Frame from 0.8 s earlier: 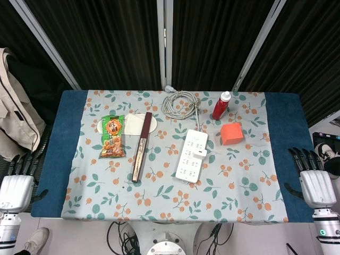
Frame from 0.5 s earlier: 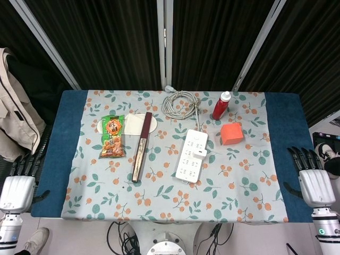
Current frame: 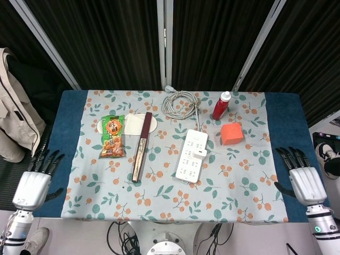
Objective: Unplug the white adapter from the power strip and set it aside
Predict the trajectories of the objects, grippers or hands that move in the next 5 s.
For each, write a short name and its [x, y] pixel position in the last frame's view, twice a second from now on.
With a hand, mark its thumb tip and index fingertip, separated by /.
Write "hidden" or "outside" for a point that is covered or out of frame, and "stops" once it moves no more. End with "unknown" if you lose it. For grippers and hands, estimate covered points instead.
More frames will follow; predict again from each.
white adapter: [200, 154] [200, 154] [200, 154] [200, 154] [200, 154] [201, 154] [201, 154] [202, 154] [205, 152] [217, 155] [234, 169]
left robot hand: [63, 189]/[64, 155] [117, 194]/[134, 171] [155, 196]/[181, 180] [165, 194]/[191, 178] [169, 194]/[194, 177] [171, 193]/[195, 177] [172, 193]/[195, 177] [171, 193]/[194, 176] [169, 193]/[192, 176] [159, 186]/[182, 165] [133, 171]/[149, 142]
right robot hand: [275, 183]/[276, 149] [238, 169]/[230, 140] [210, 161]/[195, 136] [201, 160]/[184, 138] [199, 159]/[185, 144] [199, 159]/[190, 149] [199, 159]/[193, 153] [200, 158]/[194, 153] [200, 156]/[197, 152] [211, 159]/[209, 157] [221, 162]/[215, 148]

